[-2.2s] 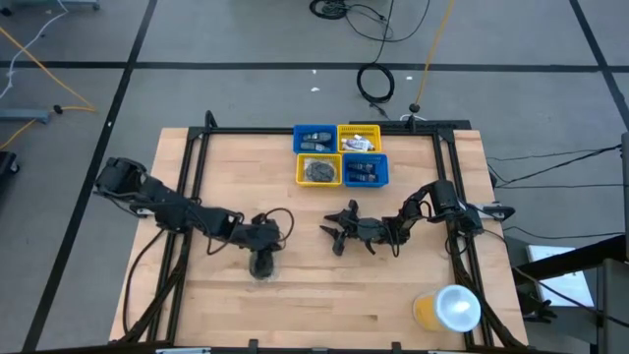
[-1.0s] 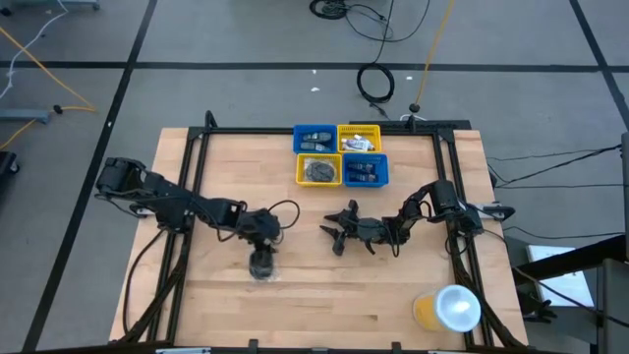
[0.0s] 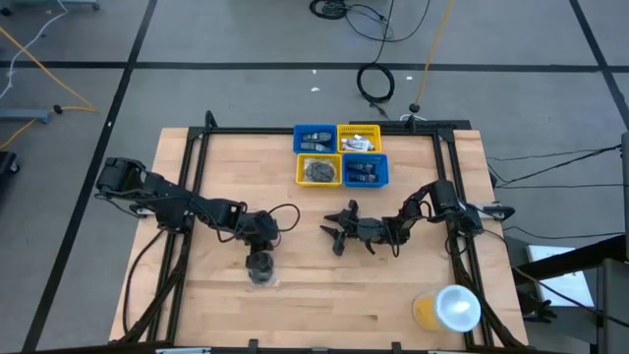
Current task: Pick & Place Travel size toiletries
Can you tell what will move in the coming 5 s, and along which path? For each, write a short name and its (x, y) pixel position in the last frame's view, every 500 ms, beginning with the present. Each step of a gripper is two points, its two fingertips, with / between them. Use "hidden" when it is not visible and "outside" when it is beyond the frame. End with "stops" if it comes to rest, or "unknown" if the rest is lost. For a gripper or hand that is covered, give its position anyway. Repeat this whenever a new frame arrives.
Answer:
grey round item in clear wrapper: (260, 270) (281, 249) (308, 219) (313, 207) (313, 206) (312, 204) (308, 203) (307, 204) (317, 186) (325, 170) (323, 170)
robot's left gripper: (272, 249)/(272, 249) (288, 235)/(288, 235) (302, 203)/(302, 203) (305, 220)/(305, 223) (320, 217)/(320, 233) (316, 217)/(316, 224) (312, 211)/(312, 211) (310, 203)/(310, 203) (319, 167)/(319, 167) (318, 164)/(318, 164) (311, 165)/(314, 168)

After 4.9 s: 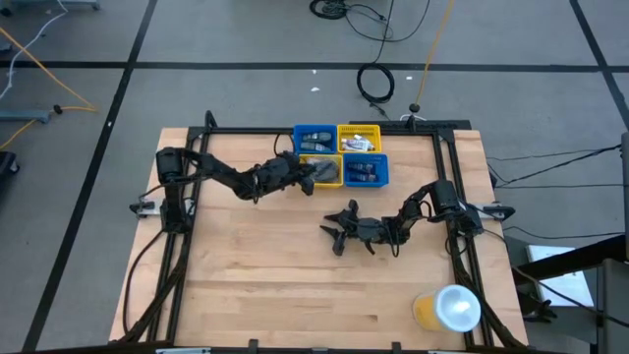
robot's left gripper: (313, 166)/(314, 167) (301, 153)/(308, 161) (319, 160)/(319, 160) (317, 160)/(318, 161) (310, 163)/(310, 163) (281, 187)/(281, 187) (260, 201)/(260, 202) (250, 207)/(250, 207) stops
robot's right gripper: (320, 225)/(323, 218) (320, 225)/(323, 218) (320, 225)/(323, 217) (320, 225)/(323, 217) (320, 226)/(323, 218) (320, 228)/(323, 220) (320, 228)/(323, 220) (320, 229)/(323, 221) (320, 230)/(323, 222) (347, 220)/(348, 216) (383, 208)/(383, 208)

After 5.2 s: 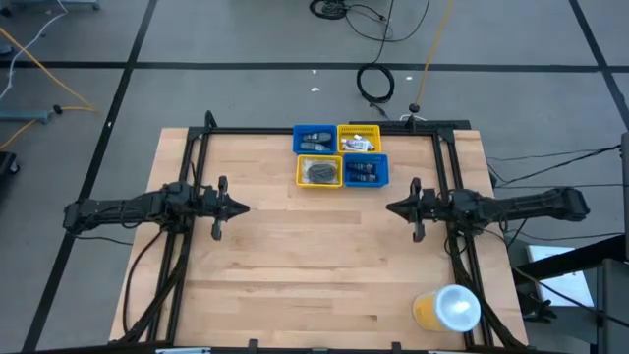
robot's right gripper: (387, 209)/(387, 209) (387, 211)/(387, 211) (395, 205)/(394, 205) (393, 207)/(393, 207) (393, 206)/(393, 206) (394, 205)/(394, 204) (394, 204)/(394, 204) (394, 204)/(394, 204) (394, 204)/(394, 204) (394, 208)/(394, 208) (394, 224)/(394, 224)

